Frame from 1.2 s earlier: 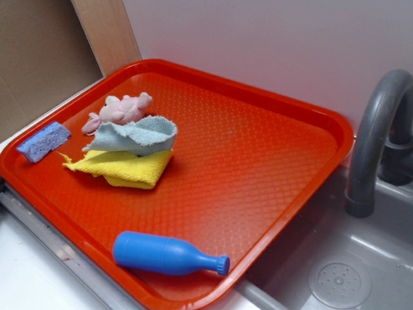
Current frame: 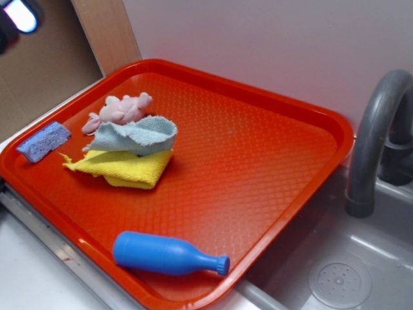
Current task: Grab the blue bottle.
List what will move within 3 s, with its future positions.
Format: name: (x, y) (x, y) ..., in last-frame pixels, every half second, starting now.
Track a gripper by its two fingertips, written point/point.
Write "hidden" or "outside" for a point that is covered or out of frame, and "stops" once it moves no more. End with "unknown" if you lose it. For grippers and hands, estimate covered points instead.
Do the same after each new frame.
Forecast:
blue plastic bottle: (165, 255) (165, 255) (165, 255) (166, 255) (167, 254) (165, 250) (134, 197)
robot's right gripper: (28, 21)/(8, 34) (76, 86)/(39, 110) (118, 164)/(85, 201) (147, 214)/(121, 257) (169, 235)/(147, 280) (174, 248)/(158, 284) (149, 198)/(145, 227)

